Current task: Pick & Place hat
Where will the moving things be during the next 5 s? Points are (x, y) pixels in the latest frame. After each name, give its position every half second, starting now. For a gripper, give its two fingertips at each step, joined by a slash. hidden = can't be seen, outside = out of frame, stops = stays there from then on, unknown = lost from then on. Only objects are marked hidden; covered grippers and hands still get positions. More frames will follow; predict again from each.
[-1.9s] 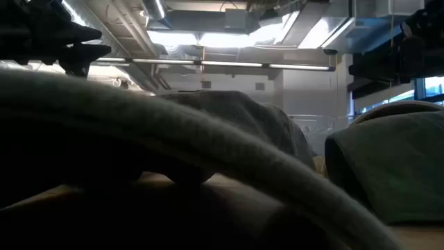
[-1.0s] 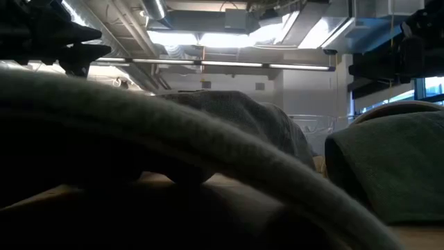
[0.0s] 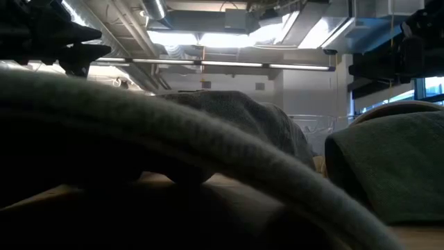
robot's left gripper: (110, 49)/(101, 36) (110, 49)/(101, 36) (110, 49)/(101, 36) (110, 49)/(101, 36) (116, 37)/(112, 24) (115, 33)/(112, 19) (115, 33)/(112, 19) (115, 35)/(113, 21) (116, 41)/(114, 27) (117, 50)/(116, 36) (117, 51)/(116, 38)
robot's right gripper: (348, 69)/(349, 72) (348, 69)/(349, 72) (348, 69)/(349, 72) (349, 50)/(348, 64) (347, 50)/(347, 72) (352, 13)/(347, 45) (331, 22)/(337, 46) (367, 104)/(383, 112) (372, 141)/(384, 140) (383, 163)/(392, 164) (393, 178)/(401, 177)

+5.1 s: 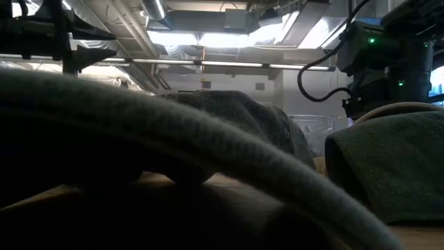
tan baseball cap: (384, 142) (383, 145) (357, 109) (332, 73) (324, 56) (333, 74) (333, 104) (337, 124) (336, 128) stops
dark green baseball cap: (394, 167) (394, 167) (391, 165) (389, 162) stops
robot's left gripper: (117, 52)/(116, 38) (116, 53)/(116, 39) (117, 57)/(117, 44) (117, 57)/(117, 44) (117, 57)/(117, 45) (117, 62)/(117, 49) stops
robot's right gripper: (393, 178)/(400, 177) (390, 173)/(391, 173) (367, 120)/(367, 120) (339, 40)/(339, 40) (325, 15)/(325, 15) (342, 43)/(342, 43) (340, 74)/(340, 73) (340, 93)/(340, 92) (337, 93)/(340, 87) (320, 64)/(326, 62) (308, 42)/(302, 53)

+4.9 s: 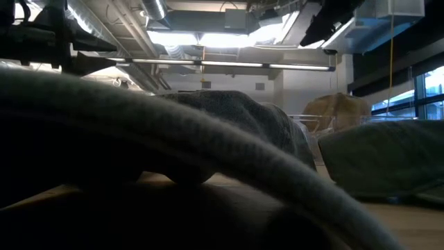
dark green baseball cap: (387, 160) (387, 160) (387, 160) (375, 154) (351, 137) (327, 121) (283, 21) (284, 52) (283, 84) (280, 109) (280, 118)
robot's right gripper: (307, 36)/(302, 46) (345, 98)/(325, 105) (363, 177)/(335, 173) (357, 188)/(344, 186) (356, 177)/(356, 177) (310, 61)/(310, 61) outside (288, 19)/(288, 19) (283, 61)/(283, 61) (282, 74)/(282, 74) (278, 92)/(278, 92)

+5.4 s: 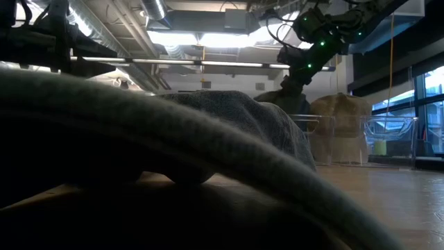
gray baseball cap: (173, 142) (173, 142) (173, 142) (173, 142) (173, 142) (173, 142) (173, 142) (182, 127) (165, 136) (156, 142) (150, 133)
robot's left gripper: (116, 67)/(117, 55) (116, 67)/(117, 55) (117, 63)/(117, 50) (117, 53)/(114, 37) (130, 32)/(127, 21) (157, 1)/(157, 1) (169, 96)/(164, 87) (165, 165)/(149, 156) (132, 147)/(117, 133) (58, 73)/(55, 41) (76, 119)/(87, 102)
robot's right gripper: (280, 95)/(282, 93) (278, 74)/(283, 69) (264, 67)/(268, 65) (270, 46)/(267, 58) (282, 51)/(279, 62) (301, 66)/(296, 75) stops

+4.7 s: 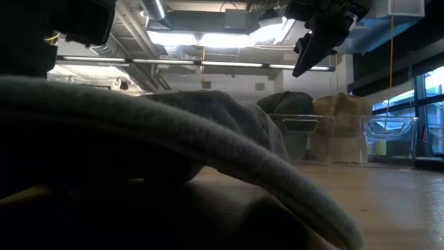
gray baseball cap: (156, 142) (146, 126) (128, 121) (148, 113) (177, 105) (204, 95) (230, 80) (250, 67) (249, 63) (248, 58) (261, 51)
beige baseball cap: hidden hidden hidden hidden hidden (155, 126) (182, 142) (203, 155) stops
robot's left gripper: (37, 94)/(40, 72) (63, 153)/(83, 132) (58, 173)/(86, 142) (70, 197)/(83, 187) (105, 161)/(105, 161) (207, 29)/(207, 29) (227, 8)/(227, 8) (226, 11)/(226, 11) (226, 2)/(226, 2) (224, 0)/outside (221, 4)/outside
robot's right gripper: (302, 67)/(296, 75) (302, 67)/(296, 75) (301, 67)/(295, 74) (301, 66)/(295, 74) (301, 67)/(295, 75) (298, 27)/(293, 47) (289, 12)/(281, 33) (285, 17)/(279, 37) (293, 21)/(286, 42) (286, 20)/(282, 32) (284, 25)/(283, 27)

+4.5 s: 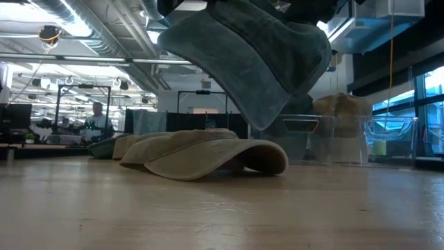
gray baseball cap: (248, 58) (261, 51) (274, 44) (283, 51) (288, 78) (291, 103) (289, 116) (288, 121) stops
robot's left gripper: (224, 0)/outside (221, 4)/outside outside outside outside (150, 18)/(151, 4) (151, 24)/(153, 12) (151, 25)/(153, 13) (167, 36)/(170, 24) (168, 89)/(170, 82) (151, 155)/(150, 156)
robot's right gripper: (286, 20)/(282, 32) (284, 25)/(283, 27) (288, 13)/(288, 15) outside (293, 50)/(293, 50) (294, 74)/(294, 74) (286, 86)/(287, 86) (285, 85)/(288, 81) (278, 62)/(285, 58) (267, 51)/(272, 51) (266, 45)/(269, 46)

